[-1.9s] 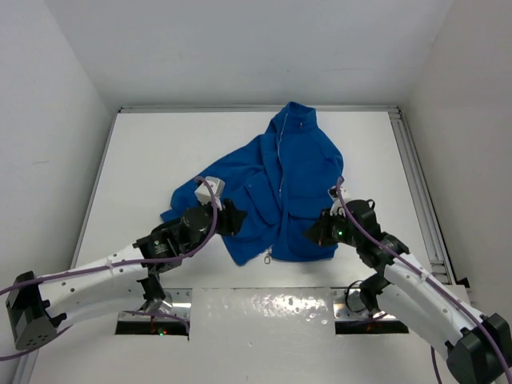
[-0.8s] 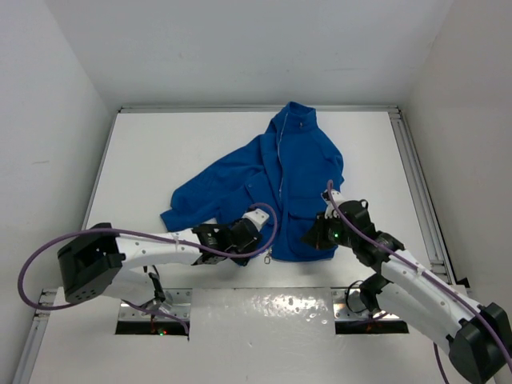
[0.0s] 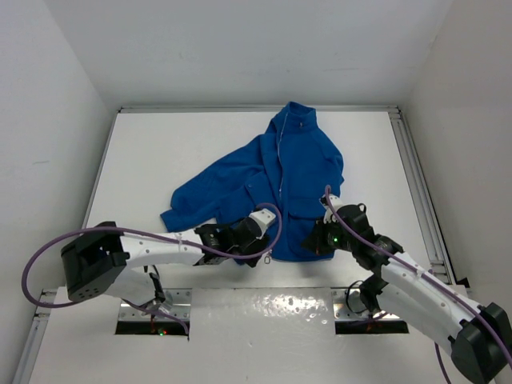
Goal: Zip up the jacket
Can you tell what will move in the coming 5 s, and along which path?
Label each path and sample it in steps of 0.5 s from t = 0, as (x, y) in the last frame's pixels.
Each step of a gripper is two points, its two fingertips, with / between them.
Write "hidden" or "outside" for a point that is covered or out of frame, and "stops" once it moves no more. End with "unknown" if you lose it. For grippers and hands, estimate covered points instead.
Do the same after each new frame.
robot's left gripper: (249, 245)/(259, 252) (240, 246)/(252, 254) (254, 244)/(254, 244) (262, 227)/(262, 227) (262, 225)/(262, 225) (267, 226)/(267, 226) (268, 227)/(268, 227) (269, 232)/(270, 230) (266, 238)/(267, 237) (269, 240)/(269, 240) (266, 231)/(266, 231)
robot's right gripper: (300, 244)/(300, 244) (299, 244)/(299, 244) (299, 245)/(299, 245) (283, 237)/(285, 237) (274, 236)/(278, 237) (267, 240)/(270, 241) (267, 236)/(267, 236) (270, 235)/(270, 235) (272, 238)/(272, 238) (271, 238)/(271, 238) (278, 235)/(279, 235)

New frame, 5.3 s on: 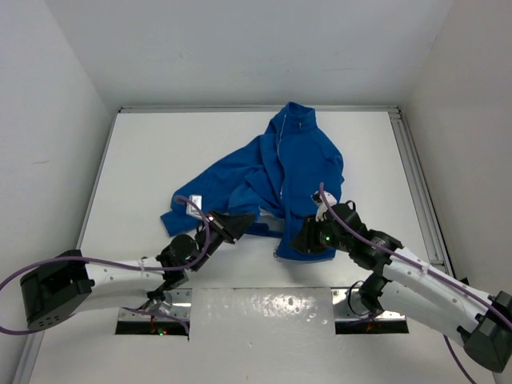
robot's left gripper: (253, 212)/(253, 212) (246, 207)/(246, 207) (241, 211)/(241, 211) (244, 214)/(244, 214) (245, 215)/(245, 215) (245, 216)/(249, 217) (249, 219)/(251, 220) (253, 218)/(256, 220) (255, 217)/(256, 217) (256, 217)/(257, 218) (249, 211)/(249, 211)
robot's right gripper: (291, 243)/(295, 242) (285, 234)/(288, 233) (250, 209)/(256, 208) (244, 210)/(249, 210) (245, 208)/(245, 208) (248, 210)/(248, 210) (253, 212)/(253, 212) (253, 214)/(253, 214) (254, 214)/(254, 214) (255, 214)/(255, 214) (256, 213)/(263, 211)

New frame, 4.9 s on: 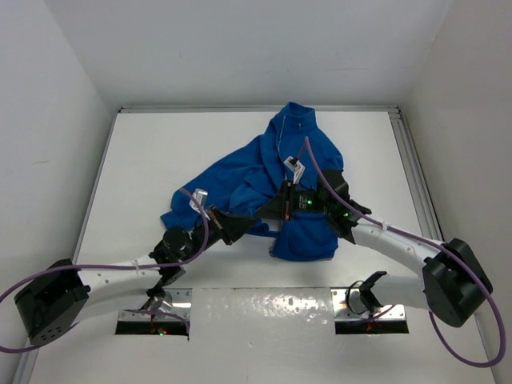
robot's left gripper: (255, 216)/(255, 216) (233, 204)/(233, 204) (236, 209)/(236, 209) (236, 210)/(236, 210) (237, 210)/(237, 210) (237, 210)/(237, 210) (238, 211)/(238, 211) (242, 209)/(242, 209) (247, 214)/(247, 214) stops
robot's right gripper: (255, 213)/(256, 213) (276, 231)/(276, 231) (278, 253)/(287, 251) (272, 244)/(282, 242) (274, 250)/(282, 249) (278, 250)/(280, 250) (280, 244)/(280, 244) (258, 235)/(258, 235) (262, 234)/(262, 234) (263, 226)/(263, 226) (264, 225)/(264, 225)

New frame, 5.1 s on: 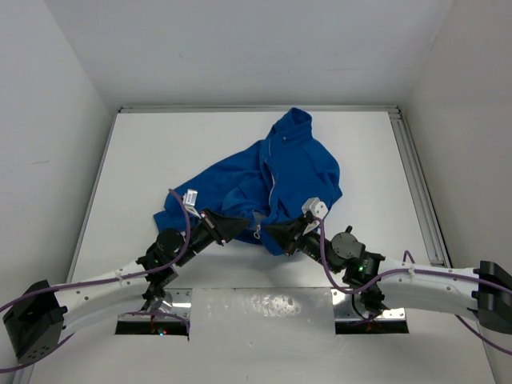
robot's left gripper: (249, 218)/(249, 218) (251, 221)/(251, 221) (251, 222)/(251, 222) (251, 223)/(251, 223) (251, 224)/(251, 224) (252, 226)/(252, 226) (253, 229)/(253, 229) (255, 229)/(255, 229) (258, 241)/(258, 241) (259, 248)/(259, 248) (260, 250)/(260, 250)
robot's right gripper: (264, 225)/(264, 225) (264, 225)/(264, 225) (265, 224)/(265, 224) (264, 223)/(264, 223) (264, 222)/(264, 222) (263, 220)/(263, 220) (258, 213)/(258, 213) (259, 209)/(259, 209) (257, 208)/(276, 204) (277, 252)/(278, 252) (266, 262)/(271, 261)

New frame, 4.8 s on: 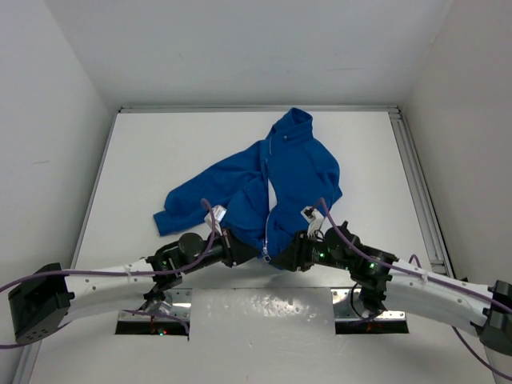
blue jacket: (266, 193) (266, 193) (266, 193) (266, 193) (266, 193) (266, 193) (266, 193) (266, 194) (265, 201) (264, 205) (263, 212)
robot's left gripper: (260, 250)/(260, 250) (260, 251)/(260, 251) (261, 251)/(261, 251) (260, 252)/(260, 252) (260, 254)/(260, 254) (260, 254)/(260, 254) (261, 255)/(261, 255) (259, 254)/(259, 254) (258, 270)/(258, 270) (257, 273)/(257, 273) (260, 278)/(260, 278)
robot's right gripper: (270, 261)/(274, 259) (265, 263)/(270, 262) (263, 263)/(268, 262) (265, 264)/(266, 264) (264, 264)/(266, 264) (264, 263)/(264, 263) (265, 258)/(265, 258) (265, 241)/(265, 241) (268, 190)/(268, 190) (261, 237)/(261, 237) (251, 257)/(252, 253)

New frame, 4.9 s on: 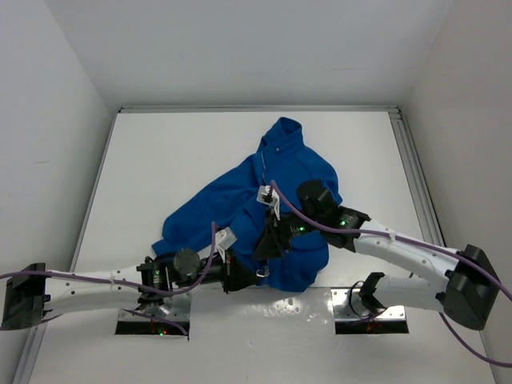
robot's left gripper: (260, 277)/(260, 277) (258, 279)/(258, 279) (258, 280)/(258, 280) (258, 281)/(258, 281) (257, 281)/(257, 281) (256, 275)/(256, 275) (255, 277)/(255, 277) (256, 281)/(256, 281) (248, 275)/(254, 277) (242, 279)/(253, 277) (243, 282)/(254, 281)
robot's right gripper: (251, 256)/(252, 251) (255, 269)/(255, 261) (255, 274)/(255, 269) (254, 277)/(254, 274) (249, 267)/(249, 267) (255, 240)/(255, 240) (260, 237)/(261, 237) (257, 253)/(263, 248) (258, 263)/(267, 257) (262, 265)/(269, 262) (262, 261)/(265, 259)

